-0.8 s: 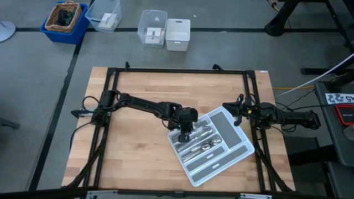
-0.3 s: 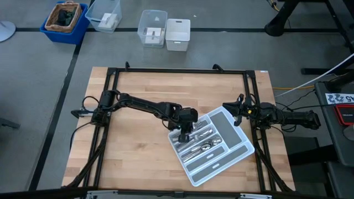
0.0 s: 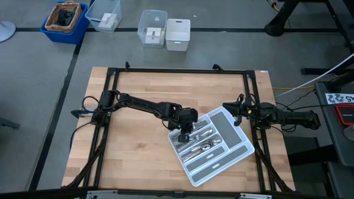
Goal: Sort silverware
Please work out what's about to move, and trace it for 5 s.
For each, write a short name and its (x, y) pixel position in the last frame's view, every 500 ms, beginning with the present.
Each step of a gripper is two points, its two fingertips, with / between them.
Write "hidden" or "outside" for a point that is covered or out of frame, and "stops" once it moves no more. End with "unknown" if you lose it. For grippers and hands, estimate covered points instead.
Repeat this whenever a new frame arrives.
robot's left gripper: (192, 130)/(193, 129) (200, 130)/(200, 129) (201, 136)/(202, 136) (195, 141)/(195, 141) (192, 140)/(193, 140) (190, 143)/(191, 144) (192, 136)/(192, 141) (191, 136)/(192, 139) (195, 137)/(195, 137) (195, 124)/(196, 125) (191, 128)/(192, 130)

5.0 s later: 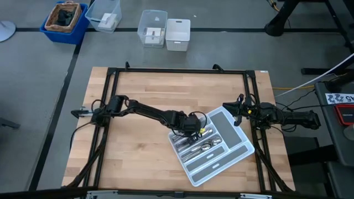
robot's left gripper: (191, 128)/(192, 130) (182, 108)/(184, 111) (147, 103)/(148, 106) (139, 104)/(140, 106) (137, 100)/(138, 103) stops

